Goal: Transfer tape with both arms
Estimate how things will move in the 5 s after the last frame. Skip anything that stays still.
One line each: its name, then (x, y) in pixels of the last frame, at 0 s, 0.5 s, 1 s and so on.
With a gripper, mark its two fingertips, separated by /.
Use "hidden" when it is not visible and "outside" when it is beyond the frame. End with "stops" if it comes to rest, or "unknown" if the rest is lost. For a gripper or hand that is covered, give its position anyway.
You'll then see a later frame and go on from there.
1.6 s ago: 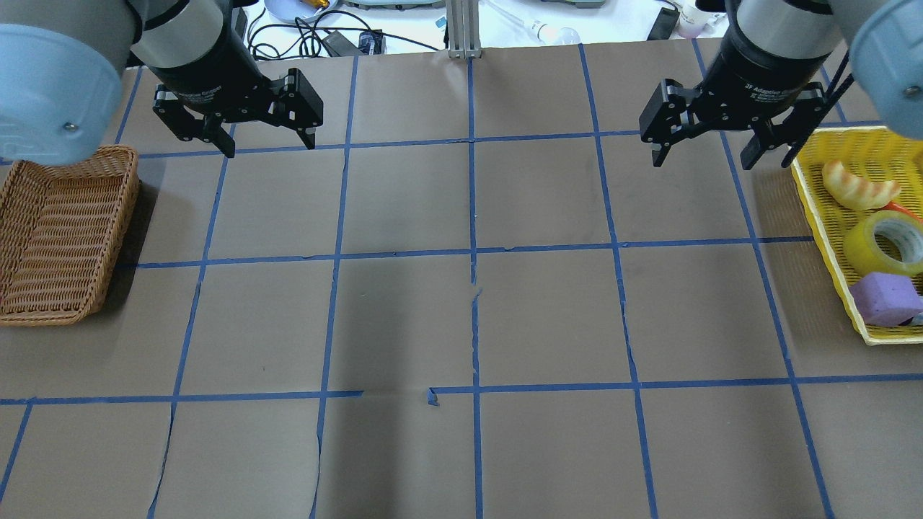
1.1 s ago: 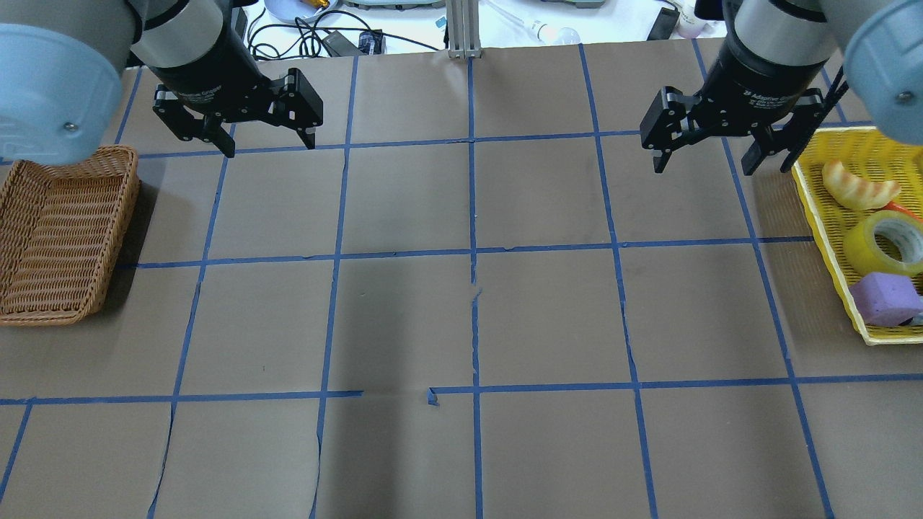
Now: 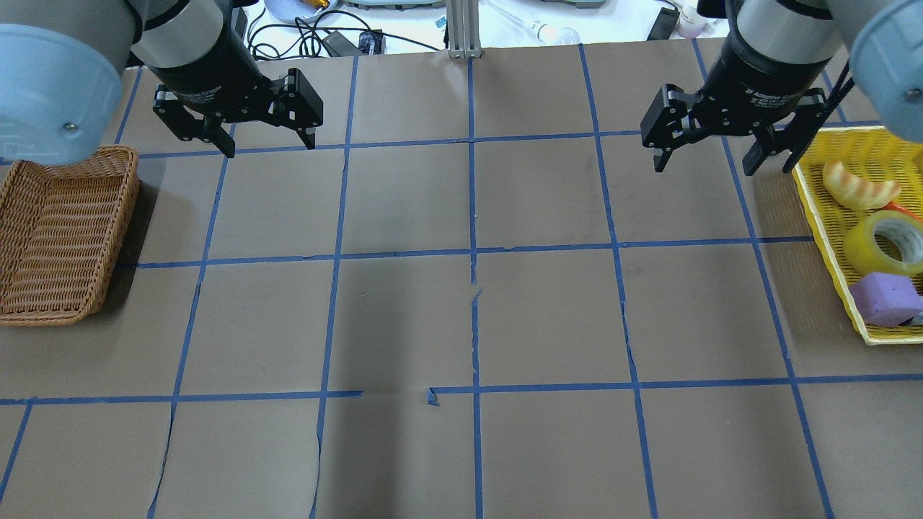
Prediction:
yellow tape roll: (887, 244) (887, 244) (887, 244) (887, 244) (887, 244) (887, 244) (887, 244) (895, 241) (907, 236) (834, 191) (653, 206)
robot's right gripper: (661, 165)/(743, 169) (659, 164)/(742, 168) (665, 166)/(747, 169) (770, 154)/(853, 162) (875, 166)/outside (872, 199)/outside (848, 223)/(907, 245) (857, 234)/(892, 247) (885, 221)/(900, 226) (813, 167)/(829, 171) (597, 188)/(609, 195)

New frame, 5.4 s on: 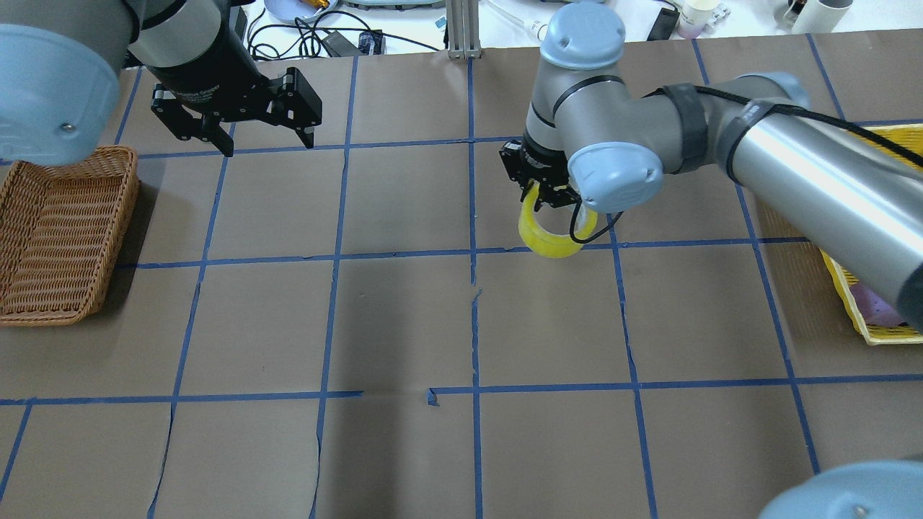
yellow tape roll: (557, 222) (496, 252) (468, 287) (467, 285) (467, 285) (467, 285) (467, 285) (467, 285) (467, 285) (473, 287) (469, 275)
robot's left gripper: (236, 151)/(309, 142) (236, 151)/(309, 142) (235, 151)/(308, 141) (235, 151)/(308, 141) (244, 145)/(316, 135) (301, 168)/(368, 163) (362, 226)/(420, 224) (407, 269)/(459, 270) (417, 273)/(468, 273) (437, 287)/(468, 286) (441, 278)/(453, 277)
robot's right gripper: (515, 201)/(525, 209) (448, 243)/(457, 250) (445, 263)/(462, 274) (463, 198)/(511, 228) (570, 157)/(632, 167) (614, 187)/(686, 186) (618, 193)/(691, 191) (647, 180)/(722, 178) (640, 178)/(716, 179) stops

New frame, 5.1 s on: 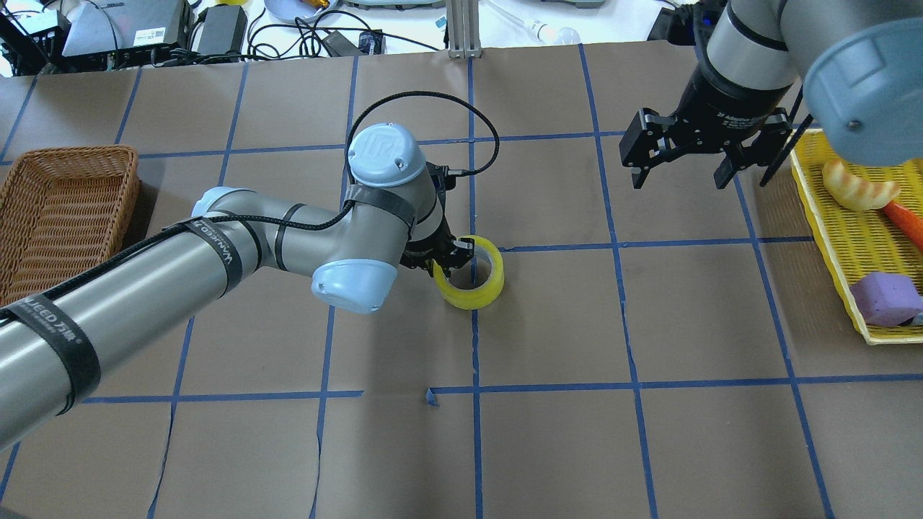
yellow tape roll: (469, 272) (401, 211) (281, 182) (163, 159) (95, 170) (48, 195) (44, 207) (61, 219) stops
robot's left gripper: (436, 271)/(448, 271) (367, 211)/(380, 211) (223, 147)/(236, 147) (86, 150)/(99, 151) (14, 164)/(26, 167) outside/(10, 190) (16, 200)/(26, 202) (5, 193)/(32, 201) outside/(32, 162) (57, 117)/(108, 121) (106, 124)/(181, 122)

